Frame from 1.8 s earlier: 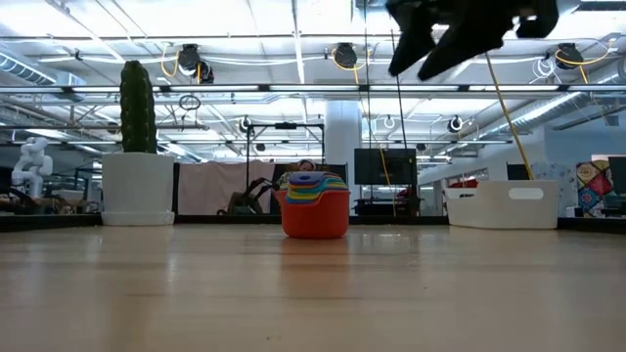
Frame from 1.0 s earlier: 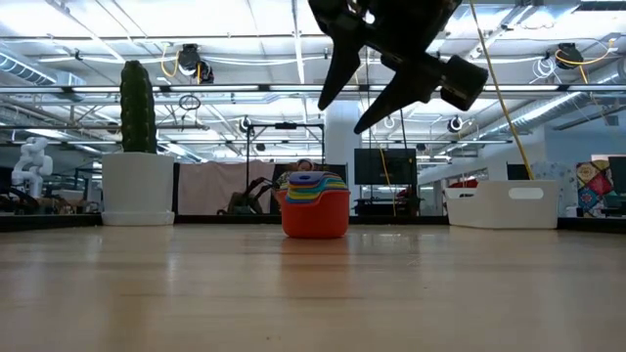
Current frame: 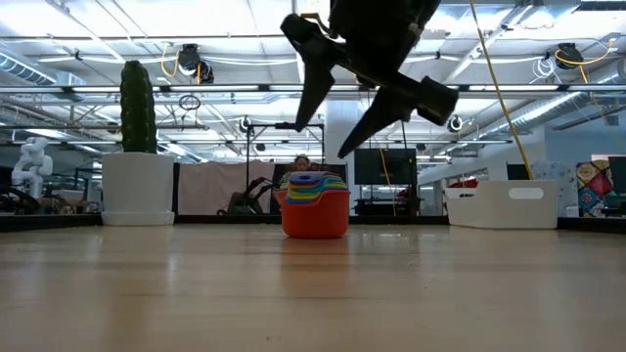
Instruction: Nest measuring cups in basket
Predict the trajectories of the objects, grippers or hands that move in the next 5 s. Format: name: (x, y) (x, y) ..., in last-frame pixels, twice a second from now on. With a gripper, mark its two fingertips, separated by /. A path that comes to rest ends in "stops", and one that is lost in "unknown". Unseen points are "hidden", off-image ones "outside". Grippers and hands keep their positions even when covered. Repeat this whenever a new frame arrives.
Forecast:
robot's right gripper: (336, 156)/(298, 130) (318, 176)/(282, 150) (314, 184)/(279, 158) (306, 129)/(278, 103) (345, 173)/(313, 150) (324, 175)/(298, 147) (347, 173)/(319, 147) (344, 190)/(319, 163) (343, 194)/(320, 171) (350, 212)/(324, 189) (357, 215)/(331, 194)

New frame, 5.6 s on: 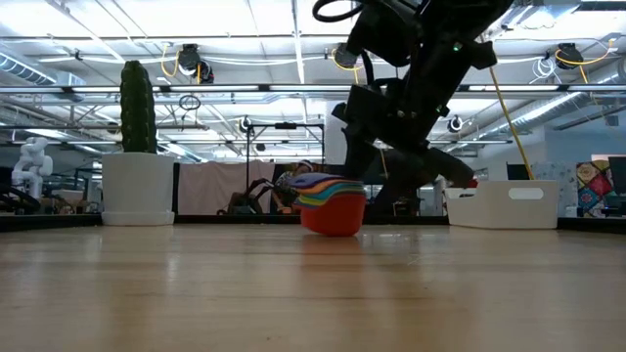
stack of colorful measuring cups: (331, 203) (335, 204) (340, 204) (343, 204) (345, 204) (357, 204) (378, 204) (398, 204) stops
robot's right gripper: (377, 222)/(350, 201) (365, 194)/(339, 176) (373, 196)/(347, 180) (379, 199)/(353, 186) (387, 211)/(360, 199) (409, 210)/(380, 201) (450, 211)/(417, 204) (437, 177)/(405, 168) (390, 143)/(359, 131) (388, 166)/(353, 152) (391, 192)/(355, 179)

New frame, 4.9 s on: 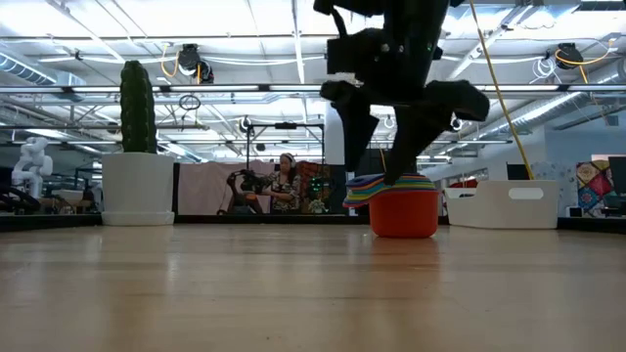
stack of colorful measuring cups: (398, 204) (400, 204) (400, 204) (400, 204) (401, 204) (409, 204) (418, 204) (423, 204) (424, 203) (428, 200) (437, 199)
robot's right gripper: (388, 184)/(353, 172) (392, 209)/(355, 195) (385, 208)/(351, 195) (385, 208)/(352, 195) (384, 207)/(361, 199) (384, 207)/(361, 199) (394, 226)/(369, 216) (390, 224)/(371, 217) (393, 223)/(376, 217) (401, 223)/(383, 217) (395, 190)/(381, 185)

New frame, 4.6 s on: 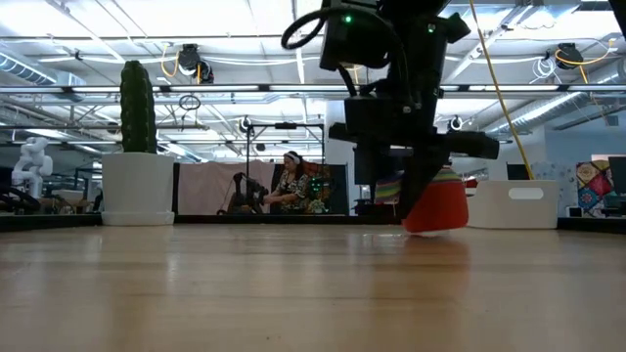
stack of colorful measuring cups: (428, 199) (440, 199) (451, 199) (457, 198) (440, 191) (416, 170) (430, 164) (455, 167) (476, 173) (491, 185) (490, 189)
robot's right gripper: (400, 219)/(383, 214) (395, 186)/(382, 182) (395, 185)/(385, 182) (411, 215)/(405, 213) (392, 204)/(390, 203) (360, 170)/(359, 168) (387, 167)/(386, 166) (413, 171)/(412, 170) (436, 179)/(436, 177) (450, 190)/(449, 188) (452, 195)/(452, 193)

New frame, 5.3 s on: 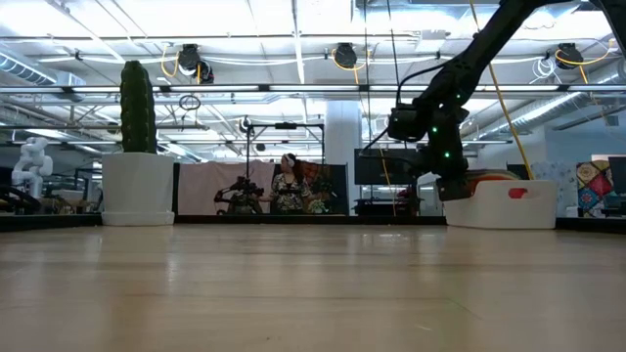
stack of colorful measuring cups: (489, 192) (498, 202) (496, 202) (493, 202) (494, 202) (498, 202) stops
robot's right gripper: (453, 197)/(453, 195) (452, 203)/(450, 196) (448, 206)/(446, 197) (439, 185)/(439, 174) (426, 190)/(427, 183) (452, 210)/(450, 200) (446, 206)/(444, 195) (413, 174)/(414, 164) (415, 70)/(416, 74) (487, 54)/(481, 62) (511, 57)/(505, 65)

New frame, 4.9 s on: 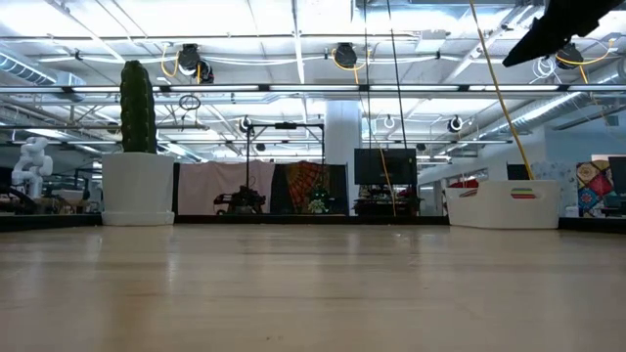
robot's left gripper: outside (257, 28)/(269, 9) (265, 32)/(273, 11) (263, 50)/(275, 28) (278, 65)/(285, 51) (289, 43)/(289, 43) (230, 62)/(230, 61) (187, 74)/(187, 74) (174, 68)/(174, 68) (165, 83)/(165, 83) (158, 77)/(158, 77)
robot's right gripper: (509, 55)/(503, 62) (489, 70)/(486, 64) outside (509, 11)/(503, 18) (511, 20)/(511, 20) (522, 27)/(522, 27) (519, 29)/(519, 29) (500, 38)/(500, 38) (488, 70)/(488, 70) (489, 87)/(489, 87) (489, 89)/(489, 89)

